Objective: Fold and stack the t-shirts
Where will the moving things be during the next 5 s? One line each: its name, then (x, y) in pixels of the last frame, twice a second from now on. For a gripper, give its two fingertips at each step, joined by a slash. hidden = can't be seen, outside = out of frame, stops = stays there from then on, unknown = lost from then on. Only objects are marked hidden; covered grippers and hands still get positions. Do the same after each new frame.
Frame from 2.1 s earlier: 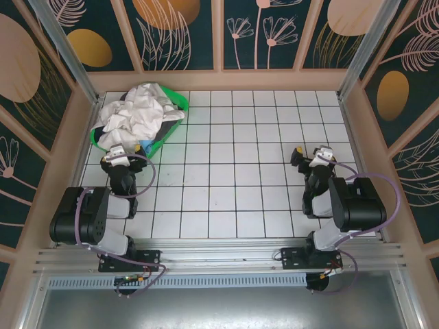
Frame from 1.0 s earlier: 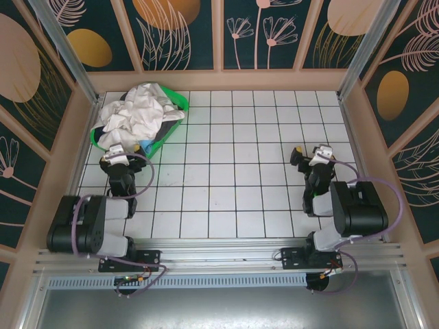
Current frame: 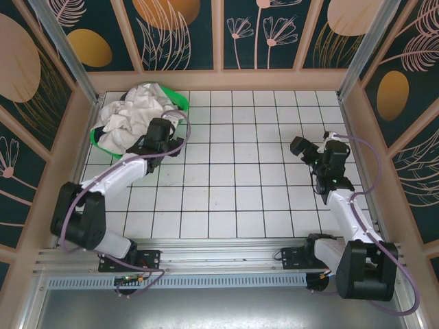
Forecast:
white t-shirt with robot arm print: (139, 106) (124, 103) (109, 100) (101, 100) (99, 100) (99, 100) (105, 85) (150, 77) (192, 100) (216, 135) (240, 170)
green laundry basket with clothes: (139, 124) (128, 120) (118, 116) (111, 114) stops
robot's left gripper: (157, 133)/(176, 140) (157, 131)/(164, 133) (142, 117)/(147, 117) (135, 114)/(144, 114) (109, 92)/(130, 90) (116, 107)/(120, 106) (105, 78)/(105, 78) outside (173, 29)/(178, 30) (164, 129)/(184, 125) (181, 153)/(199, 152)
robot's right gripper: (297, 140)/(316, 151) (295, 145)/(313, 155) (294, 146)/(312, 157) (294, 145)/(313, 156) (291, 140)/(310, 150) (288, 142)/(308, 151) (288, 142)/(307, 150) (284, 136)/(302, 143) (285, 130)/(301, 136) (252, 165)/(271, 170) (247, 191)/(256, 191)

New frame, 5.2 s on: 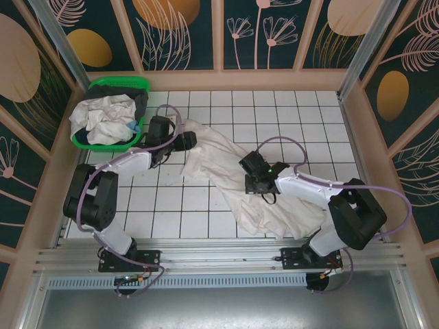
white t-shirt with robot arm print: (250, 184) (250, 184) (250, 184) (247, 180) (250, 176) (243, 173) (229, 168) (227, 157) (226, 145) (227, 142) (230, 147)
robot's left gripper: (177, 139)/(193, 138) (182, 147)/(193, 145) (187, 157)/(200, 157) (218, 191)/(232, 195) (240, 192)/(247, 194) (210, 177)/(210, 177) (188, 160)/(188, 160) (222, 117)/(224, 117) (197, 125)/(206, 127) (196, 154)/(196, 154) (171, 172)/(178, 172)
robot's right gripper: (255, 185)/(256, 185) (243, 179)/(257, 178) (250, 197)/(257, 196) (256, 171)/(256, 171) (275, 141)/(275, 141) (293, 120)/(304, 123) (257, 169)/(268, 170) (220, 192)/(228, 191) (244, 131)/(257, 134) (255, 135)/(255, 135) (277, 174)/(286, 178)

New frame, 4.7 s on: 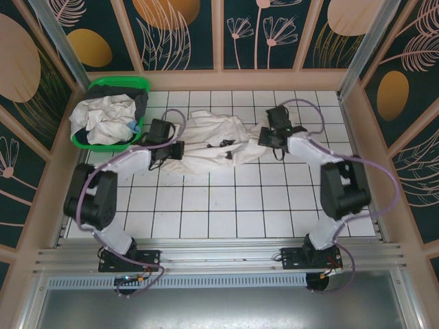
white t-shirt with robot arm print: (228, 143) (230, 147) (230, 148) (230, 150) (230, 151) (230, 152) (230, 152) (230, 152) (230, 152) (228, 151) (223, 142)
robot's left gripper: (181, 149)/(181, 149) (171, 170)/(181, 170) (188, 150)/(197, 150) (182, 163)/(191, 164) (183, 148)/(194, 148) (186, 147)/(194, 148) (188, 153)/(189, 153) (189, 148)/(189, 148) (187, 144)/(187, 144) (180, 132)/(180, 132) (134, 98)/(135, 98)
robot's right gripper: (267, 138)/(267, 138) (276, 165)/(286, 169) (250, 146)/(256, 147) (271, 180)/(271, 180) (257, 153)/(265, 155) (255, 163)/(263, 164) (261, 163)/(261, 163) (254, 162)/(264, 163) (259, 167)/(262, 167) (265, 155)/(266, 155) (303, 127)/(303, 127)

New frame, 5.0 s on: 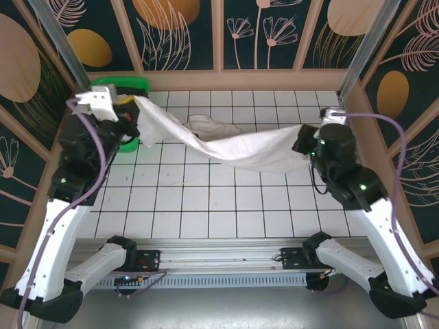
white t-shirt with robot arm print: (223, 142) (221, 147) (240, 79) (239, 118) (237, 157) (237, 156) (237, 156) (236, 152) (235, 149) stops
robot's left gripper: (133, 97)/(134, 97) (152, 72)/(153, 72) (131, 15)/(131, 15) (157, 153)/(158, 153) (155, 166)/(166, 164) (186, 131)/(194, 129) (171, 133)/(178, 130) (167, 129)/(175, 126) (175, 144)/(183, 142) (171, 146)/(178, 144) (169, 193)/(176, 191)
robot's right gripper: (304, 126)/(304, 126) (296, 113)/(296, 113) (337, 50)/(337, 50) (315, 167)/(315, 167) (320, 159)/(328, 166) (282, 155)/(292, 160) (293, 155)/(303, 163) (284, 147)/(295, 153) (305, 176)/(313, 183) (318, 175)/(325, 184) (316, 182)/(322, 190)

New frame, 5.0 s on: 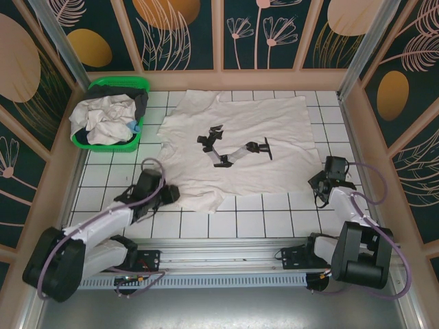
white t-shirt with robot arm print: (235, 149) (235, 149) (235, 149) (235, 149) (235, 149) (235, 148) (236, 147) (237, 141) (236, 135) stops
robot's left gripper: (170, 192)/(177, 190) (169, 200)/(174, 198) (171, 198)/(171, 198) (168, 199)/(174, 196) (171, 193)/(176, 191) (175, 184)/(176, 184) (178, 168)/(178, 168) (173, 154)/(173, 154) (182, 125)/(183, 125) (179, 121)/(179, 121) (170, 123)/(171, 123)
robot's right gripper: (316, 182)/(322, 190) (314, 180)/(321, 188) (314, 180)/(321, 188) (314, 180)/(321, 188) (315, 180)/(322, 188) (315, 180)/(322, 189) (314, 185)/(320, 192) (320, 179)/(320, 179) (317, 158)/(317, 158) (312, 145)/(312, 146) (308, 148)/(308, 148)

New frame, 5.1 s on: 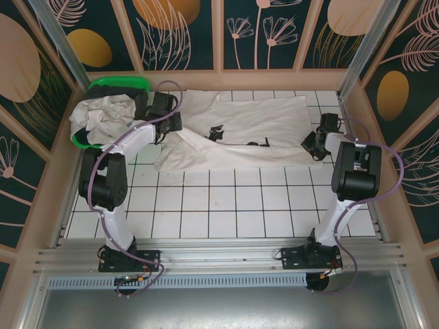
white t-shirt with robot arm print: (236, 133) (236, 133) (236, 133) (237, 134) (236, 143) stops
robot's left gripper: (172, 122)/(173, 121) (165, 138)/(179, 137) (170, 159)/(182, 157) (170, 164)/(180, 163) (163, 173)/(170, 172) (173, 147)/(183, 144) (184, 155)/(193, 153) (203, 156)/(213, 155) (195, 160)/(205, 159) (207, 159)/(210, 158) (220, 140)/(220, 140)
robot's right gripper: (308, 148)/(309, 149) (306, 142)/(316, 150) (289, 151)/(300, 158) (297, 156)/(308, 164) (300, 168)/(311, 177) (303, 157)/(308, 160) (310, 149)/(321, 158) (295, 159)/(306, 168) (292, 160)/(302, 169) stops

